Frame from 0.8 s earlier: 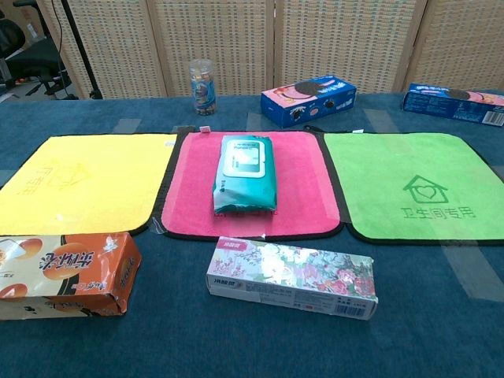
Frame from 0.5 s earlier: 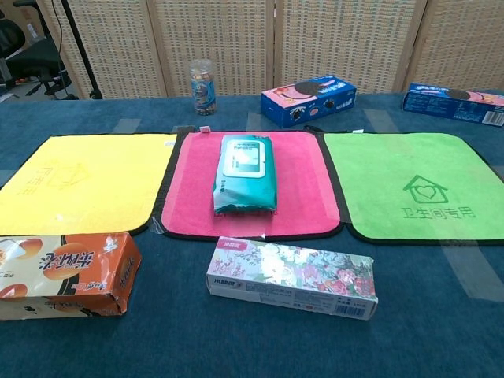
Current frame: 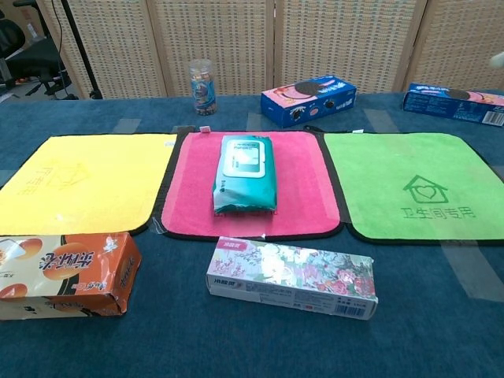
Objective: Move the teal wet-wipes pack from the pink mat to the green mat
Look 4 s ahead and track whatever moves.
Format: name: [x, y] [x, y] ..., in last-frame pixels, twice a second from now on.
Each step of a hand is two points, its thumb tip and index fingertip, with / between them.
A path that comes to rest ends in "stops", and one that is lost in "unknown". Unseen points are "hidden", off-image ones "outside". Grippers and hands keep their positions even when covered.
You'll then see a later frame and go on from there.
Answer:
teal wet-wipes pack: [245, 174] [245, 174] [245, 174] [245, 174] [253, 172] [306, 163] [385, 161] [423, 163] [427, 165]
five-fingered robot hand: outside [373, 99]/[293, 116] [282, 129]/[232, 142] [211, 154]/[187, 163] [233, 159]/[220, 169] [287, 150]/[278, 166] [368, 143]/[358, 163] [398, 114]/[369, 137] outside

